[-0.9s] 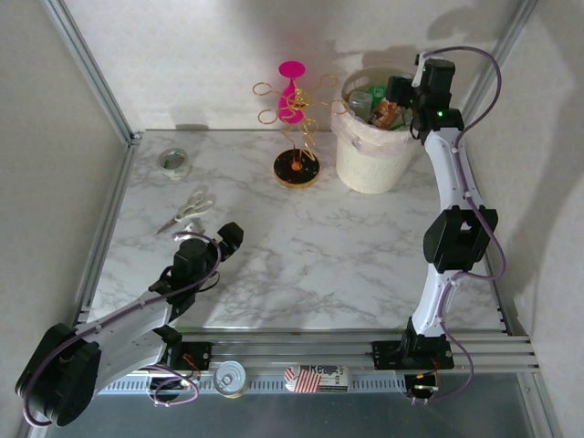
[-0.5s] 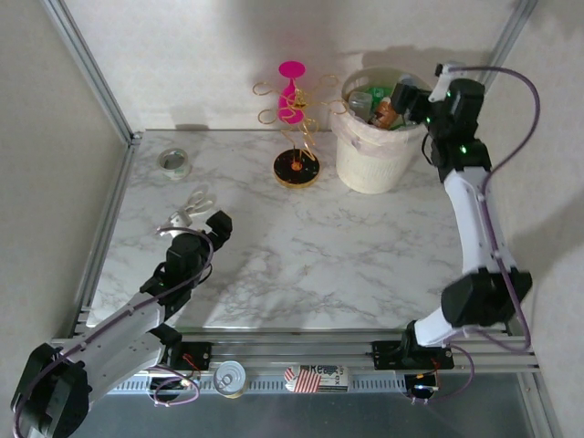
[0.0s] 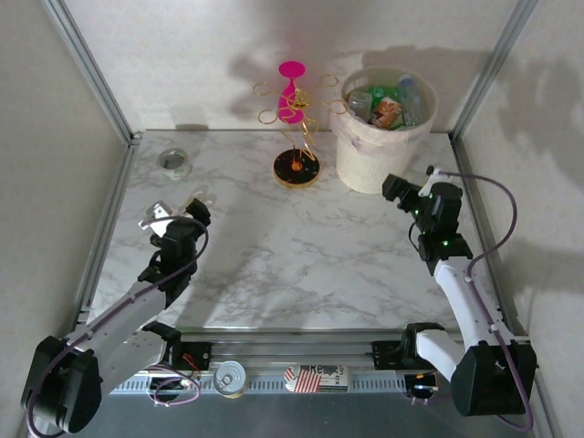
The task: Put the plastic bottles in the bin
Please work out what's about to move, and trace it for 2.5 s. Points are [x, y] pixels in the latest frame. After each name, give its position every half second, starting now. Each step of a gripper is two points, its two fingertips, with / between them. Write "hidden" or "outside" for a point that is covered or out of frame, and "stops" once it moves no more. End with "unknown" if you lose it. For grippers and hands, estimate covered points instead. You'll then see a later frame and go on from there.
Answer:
robot's left gripper: [166, 223]/[191, 202] [150, 224]/[178, 202] [139, 230]/[167, 207] [149, 223]/[178, 205] [151, 218]/[182, 206] [156, 215]/[188, 205]
robot's right gripper: [392, 177]/[422, 187] [390, 204]/[420, 212] [392, 206]/[421, 214] [390, 202]/[421, 209] [395, 206]/[427, 213] [400, 208]/[431, 216]

